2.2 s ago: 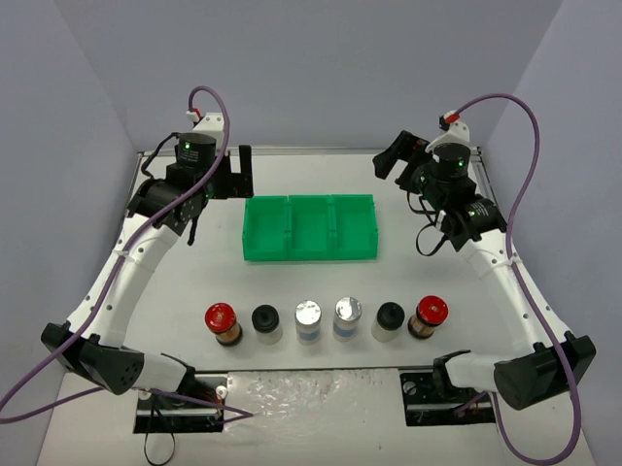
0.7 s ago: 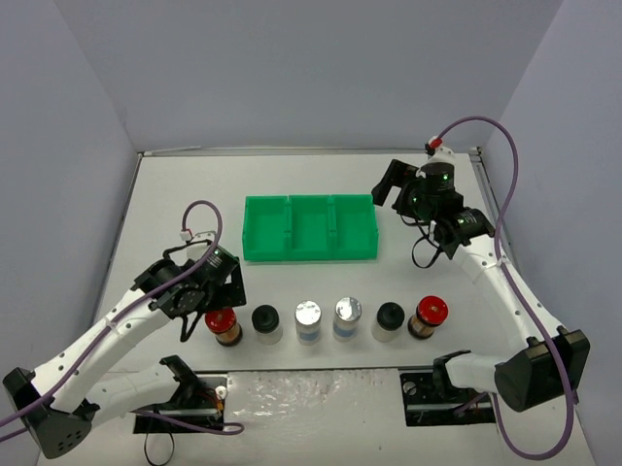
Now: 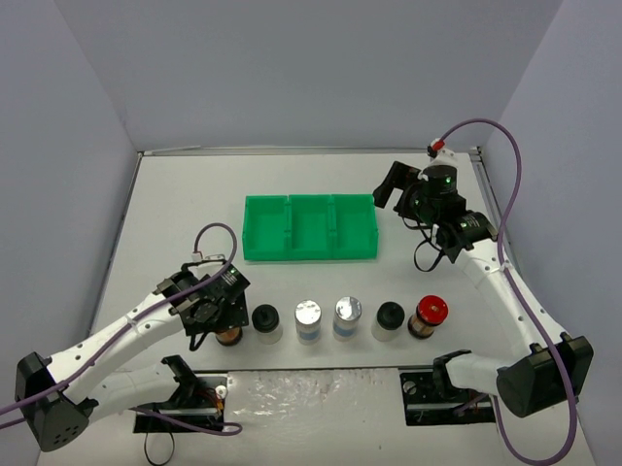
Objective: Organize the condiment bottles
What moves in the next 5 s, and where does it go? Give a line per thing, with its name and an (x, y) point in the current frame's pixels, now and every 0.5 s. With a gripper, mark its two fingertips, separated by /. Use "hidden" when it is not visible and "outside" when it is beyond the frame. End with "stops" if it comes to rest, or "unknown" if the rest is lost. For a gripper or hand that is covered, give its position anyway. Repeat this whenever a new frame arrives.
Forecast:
red-lidded sauce jar: (224, 323) (221, 315) (240, 247) (258, 198) (267, 201) (268, 209) stops
robot's left gripper: (210, 328)/(240, 323) (210, 317)/(234, 314) (230, 241)/(255, 240) (254, 193)/(276, 193) (259, 194)/(281, 195) (263, 207)/(283, 208) (266, 205)/(286, 206) (257, 209)/(285, 210) (243, 182)/(276, 182) (238, 194)/(270, 194) (237, 194)/(270, 193)
robot's right gripper: (374, 192)/(406, 201) (374, 192)/(406, 202) (374, 192)/(406, 202) (377, 191)/(408, 201) (379, 193)/(411, 204) (380, 197)/(412, 208) (381, 200)/(413, 210) (381, 201)/(413, 211) (407, 217)/(442, 232) (423, 274)/(456, 297) (417, 296)/(448, 319)

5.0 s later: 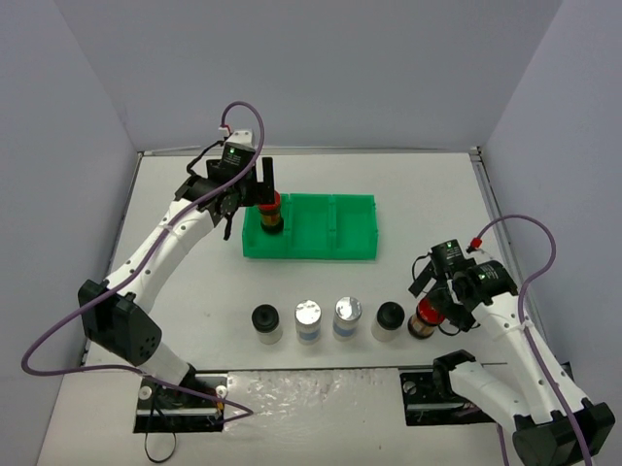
red-lidded sauce jar: (428, 317) (425, 317) (428, 284) (399, 216) (324, 204) (278, 213) (267, 223) stops
robot's left gripper: (237, 194)/(270, 193) (237, 194)/(270, 193) (237, 194)/(270, 193) (199, 174)/(233, 167) (160, 182)/(191, 169) (156, 190)/(186, 176) (156, 191)/(187, 176) (157, 194)/(188, 180) stops
robot's right gripper: (416, 297)/(447, 320) (413, 308)/(433, 323) (417, 287)/(438, 303) (387, 213)/(409, 223) (301, 201)/(324, 202) (263, 216)/(285, 213) (255, 226)/(277, 222) (257, 232)/(278, 228) (255, 234)/(277, 230) (255, 235)/(276, 231) (250, 235)/(279, 230)

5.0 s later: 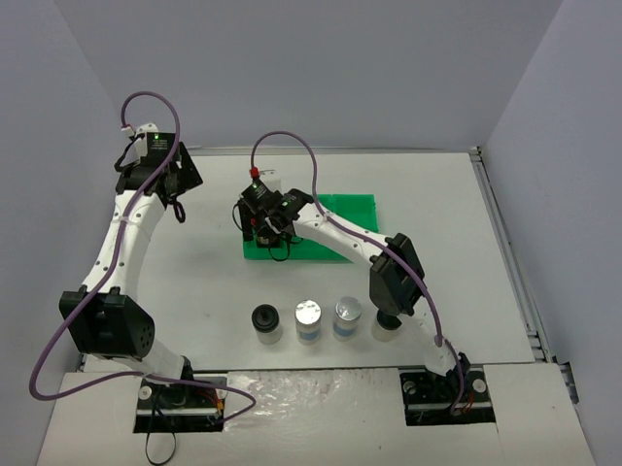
black-capped white bottle: (267, 324) (267, 324) (267, 324) (267, 324) (267, 336) (266, 341) (266, 341) (266, 340) (266, 340) hidden (289, 204)
robot's left gripper: (158, 195)/(189, 181) (160, 198)/(191, 183) (195, 221)/(228, 212) (224, 283)/(258, 282) (231, 314)/(265, 316) (244, 315)/(277, 319) (249, 326)/(282, 333) (245, 338)/(277, 345) (252, 336)/(273, 341) (251, 241)/(275, 243) (296, 196)/(316, 201)
robot's right gripper: (250, 235)/(279, 230) (254, 230)/(285, 224) (314, 207)/(349, 208) (337, 218)/(371, 221) (341, 214)/(374, 217) (341, 217)/(374, 220) (342, 220)/(375, 223) (343, 221)/(376, 225) (344, 223)/(377, 226) (348, 219)/(382, 223) (384, 199)/(418, 210)

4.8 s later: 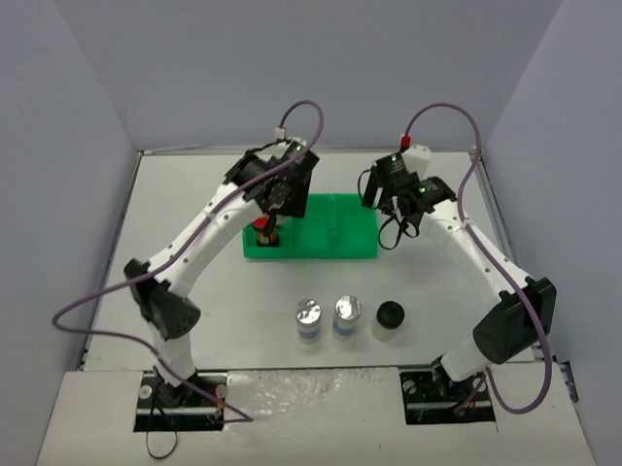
black-capped white bottle: (279, 207) (309, 198) (311, 210) stops
robot's left gripper: (272, 207)/(293, 211) (304, 199)/(323, 204) (307, 212)/(325, 216) (307, 214)/(325, 219) (308, 214)/(325, 218) (303, 206)/(330, 213) (299, 193)/(327, 201) (287, 166)/(319, 174) (233, 156)/(269, 159) (215, 162)/(252, 163) (213, 162)/(250, 164)
robot's right gripper: (374, 202)/(407, 211) (389, 206)/(423, 218) (391, 211)/(424, 222) (391, 212)/(425, 223) (391, 213)/(424, 225) (390, 215)/(424, 226) (391, 218)/(425, 230) (384, 246)/(418, 254) (382, 293)/(418, 299) (374, 313)/(408, 319) (374, 318)/(396, 321)

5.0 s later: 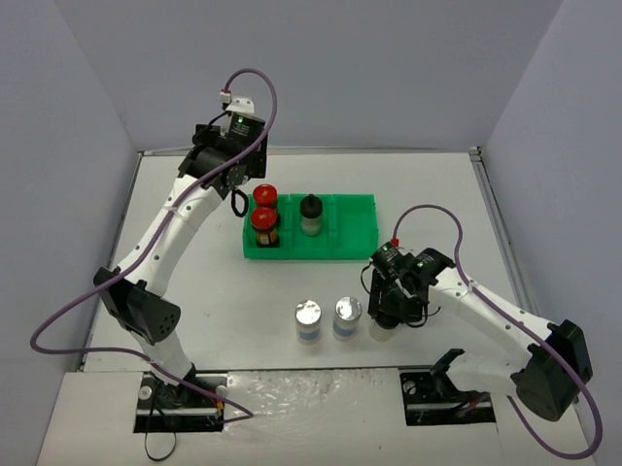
black-capped white bottle: (385, 321) (372, 264) (344, 232) (326, 220) (314, 228) (310, 231) stops
robot's left gripper: (213, 162)/(250, 164) (212, 162)/(249, 163) (207, 162)/(244, 162) (188, 163)/(225, 160) (185, 165)/(222, 163) (183, 167)/(220, 164) (181, 170)/(218, 167) (181, 170)/(218, 167) (182, 171)/(219, 168) (182, 180)/(219, 177) (184, 181)/(220, 178)
robot's right gripper: (374, 318)/(396, 321) (366, 272)/(388, 277) (336, 229)/(357, 231) (317, 215)/(338, 216) (304, 227)/(324, 227) (299, 232)/(318, 232) (295, 233)/(314, 232) (291, 235)/(319, 234) (299, 227)/(329, 227) (345, 274)/(377, 274) (348, 290)/(380, 290)

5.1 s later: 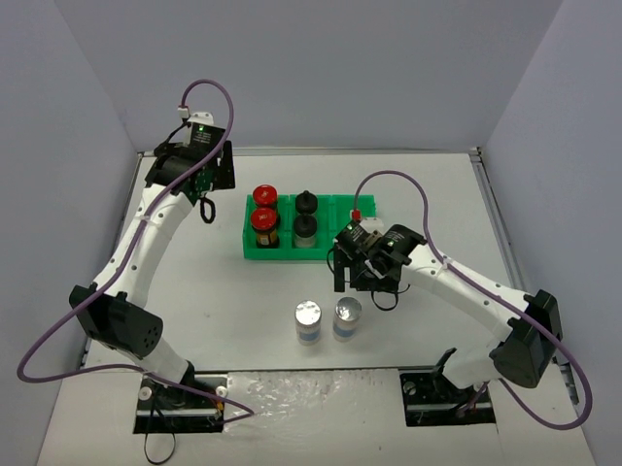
silver-capped shaker with blue label: (346, 318) (346, 318) (346, 318) (346, 318) (346, 317) (351, 274) (358, 212) (355, 210) stops
robot's right gripper: (341, 290)/(373, 289) (328, 298)/(359, 296) (334, 312)/(365, 309) (333, 319)/(363, 316) (336, 321)/(357, 319) (339, 259)/(360, 261) (341, 210)/(360, 212) (348, 196)/(366, 200) (343, 201)/(360, 204) (340, 200)/(362, 204) (339, 204)/(368, 208)

